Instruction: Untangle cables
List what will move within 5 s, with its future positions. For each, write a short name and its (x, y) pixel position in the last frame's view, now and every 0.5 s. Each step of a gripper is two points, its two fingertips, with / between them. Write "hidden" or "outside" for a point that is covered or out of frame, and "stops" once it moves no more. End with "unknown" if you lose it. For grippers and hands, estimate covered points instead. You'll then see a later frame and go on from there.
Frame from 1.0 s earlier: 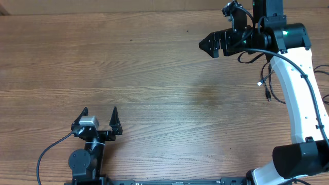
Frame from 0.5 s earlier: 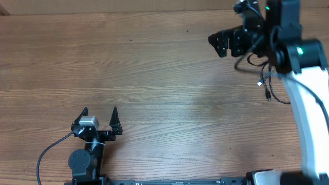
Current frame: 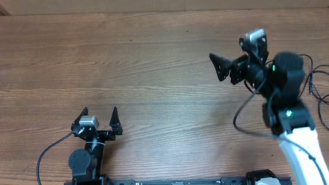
robot's right gripper: (212, 56)/(238, 42) (218, 81)/(245, 68) (218, 105)/(243, 93) (218, 112)/(242, 101) (220, 111)/(246, 101) (220, 111)/(246, 101) (220, 111)/(246, 101) (225, 109)/(251, 100) stops

